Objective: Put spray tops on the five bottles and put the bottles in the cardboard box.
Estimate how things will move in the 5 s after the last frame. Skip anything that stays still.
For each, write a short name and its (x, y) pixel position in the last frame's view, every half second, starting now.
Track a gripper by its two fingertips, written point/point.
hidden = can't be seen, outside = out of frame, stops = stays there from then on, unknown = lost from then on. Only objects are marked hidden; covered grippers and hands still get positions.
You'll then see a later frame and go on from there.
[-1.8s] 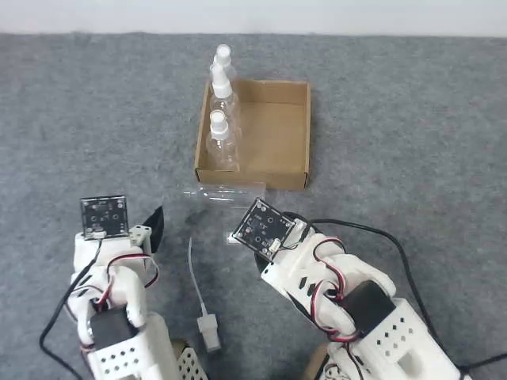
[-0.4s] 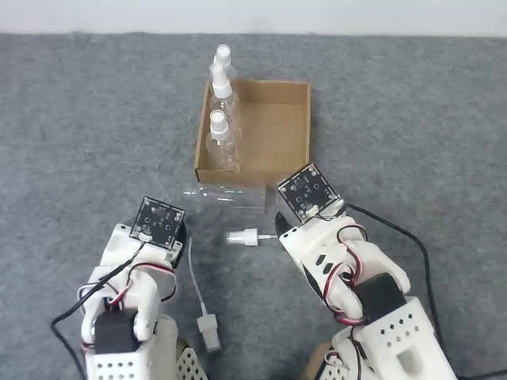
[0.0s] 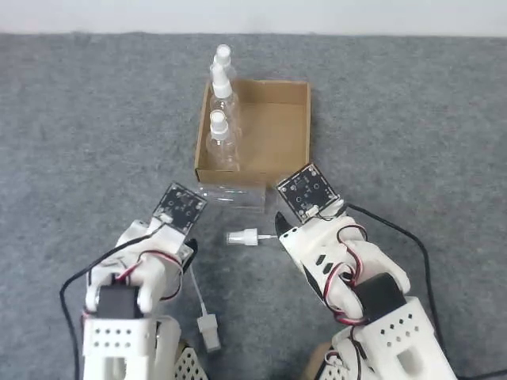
clear plastic bottle: (298, 211) (298, 211) (298, 211) (298, 211) (298, 211) (303, 208) (315, 201) (324, 195) stops
left gripper: (157, 221)/(194, 239) (162, 234)/(199, 260) (162, 234)/(200, 260) (132, 238)/(175, 256) (108, 241)/(153, 255) (113, 239)/(155, 255) (137, 244)/(174, 268) (159, 250)/(189, 283) (175, 264)/(190, 305) (191, 275)/(192, 317) (202, 287)/(196, 328)
right gripper: (278, 211)/(314, 190) (278, 211)/(314, 190) (278, 211)/(314, 190) (278, 211)/(314, 190) (278, 211)/(314, 190) (282, 208)/(319, 187) (293, 199)/(331, 181) (301, 192)/(341, 176) stops

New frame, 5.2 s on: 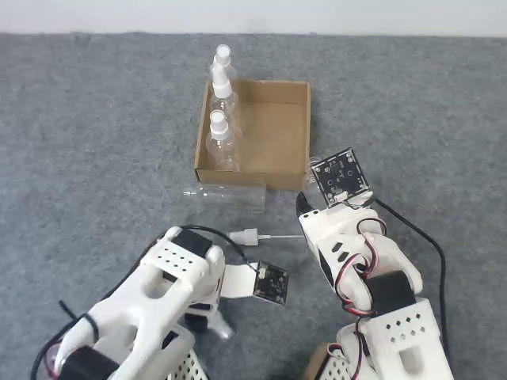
white spray top with tube: (205, 309) (211, 305) (215, 302) (217, 302) (217, 296) (206, 271) (199, 252) (199, 241) (202, 224) (202, 201) (198, 181)
left gripper: (207, 291)/(198, 332) (212, 292)/(205, 327) (219, 296)/(211, 325) (224, 303)/(216, 325) (224, 300)/(218, 318) (209, 275)/(213, 290) (199, 256)/(210, 270) (199, 245)/(212, 259) (201, 224)/(217, 237) (202, 197)/(221, 206) (193, 168)/(215, 174)

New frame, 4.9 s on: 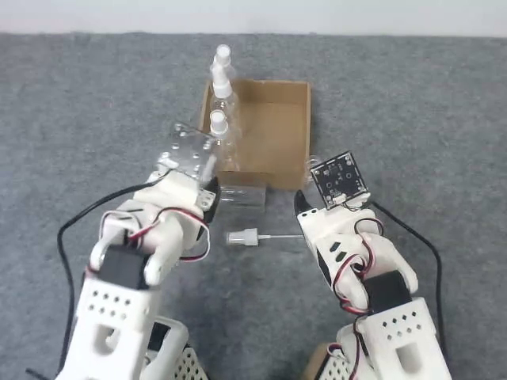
white spray top with tube: (200, 183) (190, 171) (186, 166) (183, 177) (173, 178) (163, 176) (154, 175) (123, 176) (117, 176) (122, 175) (141, 174)
clear plastic bottle: (322, 193) (322, 192) (321, 193) (297, 204) (290, 201) (283, 203) (276, 204) (263, 219) (257, 224) (252, 226) (252, 225)
left gripper: (196, 172)/(217, 177) (179, 154)/(208, 159) (172, 147)/(200, 149) (166, 160)/(195, 158) (154, 166)/(183, 161) (143, 165)/(173, 158) (133, 165)/(162, 154) (105, 173)/(126, 154) (100, 174)/(119, 154) (105, 173)/(125, 154) (124, 170)/(145, 153)
right gripper: (299, 189)/(339, 175) (299, 188)/(339, 174) (298, 188)/(337, 174) (274, 202)/(311, 182) (265, 196)/(302, 179) (258, 199)/(294, 180) (251, 201)/(285, 182) (239, 221)/(269, 196) (233, 228)/(260, 199) (229, 231)/(254, 198) (229, 232)/(252, 197)

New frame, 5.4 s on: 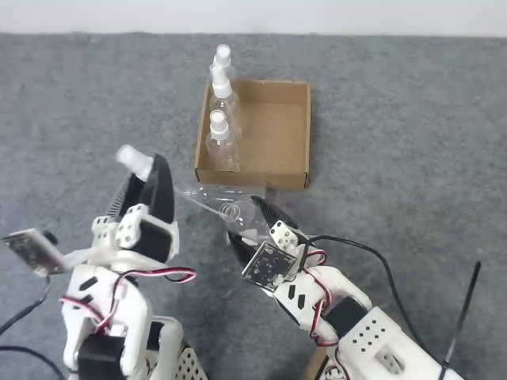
white spray top with tube: (153, 174) (158, 175) (180, 180) (201, 182) (214, 187) (224, 191) (233, 194) (237, 195) (238, 196) (243, 202) (241, 200)
left gripper: (135, 169)/(158, 154) (139, 169)/(163, 154) (161, 171)/(187, 160) (183, 173)/(210, 168) (196, 176)/(224, 174) (207, 179)/(235, 180) (218, 182)/(245, 185) (223, 183)/(250, 187) (224, 183)/(253, 187) (222, 190)/(260, 196) (201, 181)/(256, 189)
right gripper: (227, 230)/(251, 196) (227, 231)/(250, 196) (227, 230)/(252, 196) (227, 230)/(252, 196) (228, 230)/(253, 196) (230, 228)/(255, 195) (233, 224)/(258, 193) stops

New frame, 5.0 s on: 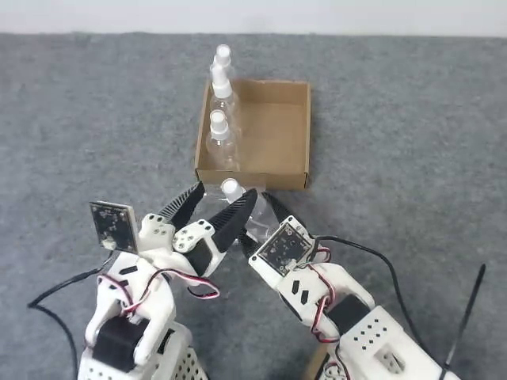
white spray top with tube: (241, 200) (242, 200) (244, 200) (249, 201) (262, 209) (270, 220) (270, 220) (274, 218) (277, 215) (289, 212) (299, 203)
clear plastic bottle: (258, 219) (259, 217) (259, 216) (260, 213) (260, 208) (256, 204) (256, 204) (260, 200) (265, 197) (275, 200) (284, 196)
left gripper: (201, 181)/(256, 189) (188, 178)/(241, 181) (176, 175)/(226, 173) (179, 175)/(228, 175) (202, 180)/(253, 188) (212, 182)/(261, 193) (204, 181)/(247, 188) (180, 177)/(205, 178) (155, 172)/(162, 171) (136, 170)/(141, 170) (131, 171)/(135, 171)
right gripper: (234, 222)/(261, 192) (234, 219)/(262, 189) (234, 216)/(263, 186) (235, 214)/(266, 184) (238, 214)/(269, 185) (237, 215)/(267, 186) (237, 215)/(266, 186) (242, 211)/(272, 183) (246, 208)/(277, 181) (257, 207)/(289, 182) (264, 200)/(299, 176)

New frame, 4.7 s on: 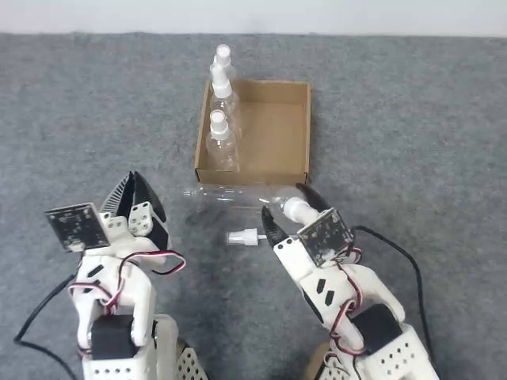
white spray top with tube: (296, 209) (301, 199) (301, 186) (290, 165) (287, 146) (282, 131) (278, 119) (281, 110) (279, 106) (279, 102) (285, 100)
clear plastic bottle: (282, 203) (285, 192) (285, 180) (281, 164) (279, 148) (276, 137) (273, 128) (275, 120) (273, 116) (273, 111) (279, 109)
right gripper: (264, 206)/(297, 183) (264, 195)/(300, 171) (262, 184)/(300, 159) (257, 168)/(294, 144) (257, 151)/(295, 130) (255, 139)/(293, 120) (254, 130)/(291, 111) (257, 121)/(294, 105) (253, 118)/(291, 101) (253, 114)/(290, 97) (261, 112)/(297, 96)

